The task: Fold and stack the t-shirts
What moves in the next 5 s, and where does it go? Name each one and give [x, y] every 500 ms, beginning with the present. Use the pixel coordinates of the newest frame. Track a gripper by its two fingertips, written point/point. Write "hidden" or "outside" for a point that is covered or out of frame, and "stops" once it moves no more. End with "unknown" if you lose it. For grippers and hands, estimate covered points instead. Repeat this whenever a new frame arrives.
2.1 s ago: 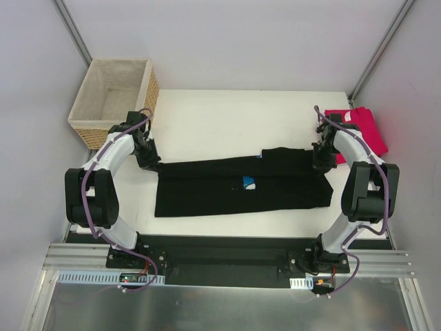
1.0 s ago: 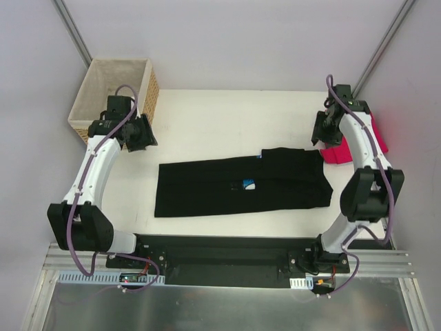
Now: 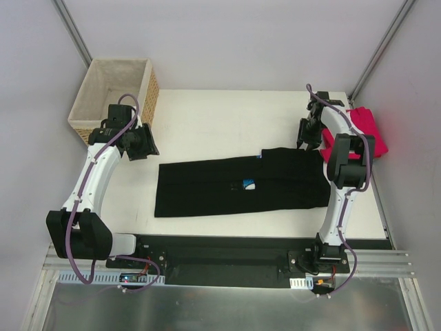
robot's left gripper: [147, 156]/[158, 153] [147, 155]/[158, 152] [150, 155]/[160, 152] [150, 154]/[160, 151] [149, 154]/[159, 151] [148, 154]/[159, 151] [148, 154]/[159, 151] [154, 165]/[163, 162] stops
robot's right gripper: [298, 149]/[306, 151] [301, 151]/[303, 152] [306, 153]/[306, 153] [301, 164]/[301, 164] [290, 189]/[290, 189] [292, 213]/[295, 213] [297, 199]/[310, 200] [282, 176]/[292, 176] [283, 171]/[283, 171] [277, 173]/[287, 173] [279, 185]/[289, 186]

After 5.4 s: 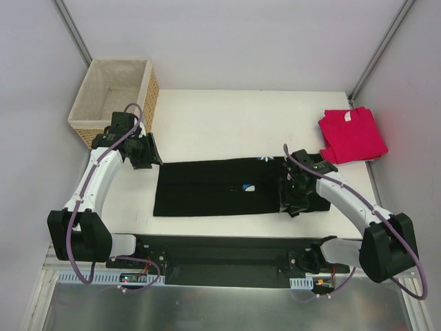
robot's right gripper: [280, 211]/[291, 211] [304, 194]/[314, 198] [301, 190]/[305, 192] [305, 182]/[314, 186] [301, 192]/[310, 195] [302, 193]/[309, 196] [304, 193]/[311, 197] [307, 195]/[307, 195] [314, 193]/[316, 194] [316, 185]/[326, 190] [299, 178]/[306, 182]

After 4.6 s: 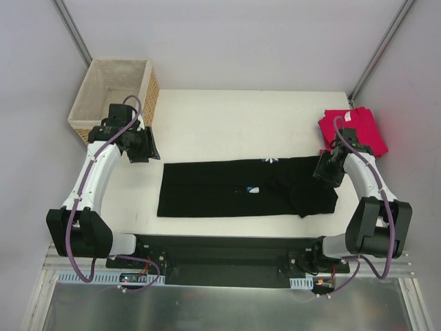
robot's left gripper: [149, 160]/[159, 157] [149, 160]/[159, 157] [149, 160]/[159, 157] [170, 178]/[176, 177] [186, 169]/[187, 169] [201, 164]/[201, 164] [237, 160]/[237, 160] [250, 159]/[250, 159] [250, 165]/[251, 165] stops
robot's right gripper: [315, 181]/[325, 186] [298, 176]/[305, 179] [296, 169]/[303, 172] [304, 175]/[312, 177] [298, 166]/[305, 169] [290, 160]/[296, 163] [284, 157]/[290, 160] [279, 161]/[284, 164] [268, 166]/[274, 169] [273, 175]/[281, 177] [276, 172]/[283, 174]

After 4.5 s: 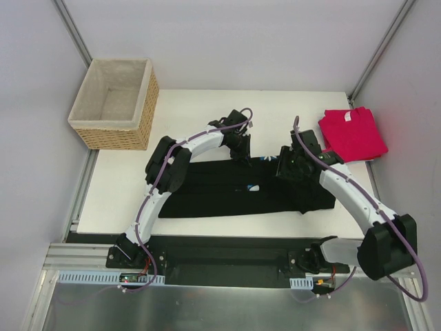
robot's left gripper: [250, 165]/[251, 165] [250, 166]/[250, 166] [248, 165]/[249, 165] [244, 166]/[245, 166] [241, 165]/[241, 165] [241, 165]/[242, 165] [241, 165]/[242, 165] [241, 165]/[242, 165] [238, 163]/[238, 163] stops
robot's right gripper: [274, 175]/[281, 176] [275, 173]/[283, 174] [277, 164]/[285, 165] [279, 167]/[279, 167] [281, 176]/[281, 176] [289, 177]/[290, 178] [283, 171]/[285, 171] [274, 180]/[274, 180] [273, 213]/[273, 213] [288, 188]/[288, 188] [276, 164]/[276, 164]

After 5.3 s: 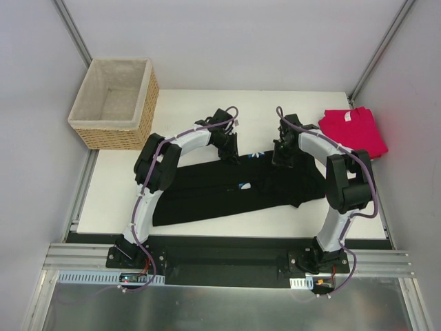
robot's left gripper: [238, 163]/[238, 163] [234, 163]/[235, 163] [232, 162]/[232, 162] [232, 162]/[232, 161] [230, 162]/[231, 162] [228, 163]/[228, 163] [226, 163]/[227, 163] [225, 160]/[225, 160] [223, 157]/[223, 157] [208, 151]/[209, 151] [193, 176]/[194, 176]
robot's right gripper: [272, 171]/[272, 171] [268, 189]/[268, 189] [259, 216]/[259, 216] [285, 196]/[287, 197] [294, 185]/[300, 188] [293, 184]/[293, 184] [297, 173]/[297, 173] [296, 190]/[296, 190] [309, 180]/[309, 180] [310, 179]/[313, 180] [296, 171]/[296, 171]

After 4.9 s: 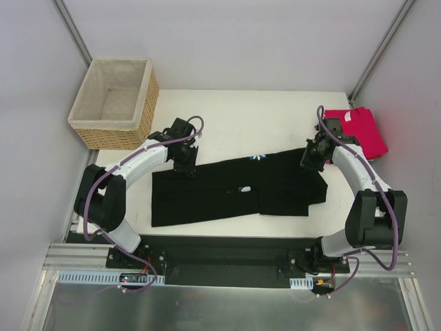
black t-shirt: [241, 188] [241, 188] [240, 187] [239, 186] [235, 181] [231, 175] [228, 172] [228, 172] [230, 174] [232, 177] [235, 180]
robot's left gripper: [194, 175]/[195, 176] [186, 174]/[186, 174] [187, 178]/[188, 178] [188, 190]/[188, 190] [198, 201]/[199, 201] [203, 196]/[203, 196] [204, 172]/[205, 172] [207, 175]/[207, 175] [213, 186]/[214, 186] [230, 201]/[230, 201] [233, 174]/[236, 174]
robot's right gripper: [299, 170]/[299, 170] [292, 179]/[292, 179] [294, 178]/[294, 178] [291, 164]/[291, 164] [274, 142]/[274, 142] [265, 126]/[265, 126] [267, 129]/[267, 129] [267, 131]/[267, 131] [267, 131]/[267, 131] [267, 132]/[267, 132] [265, 127]/[265, 127]

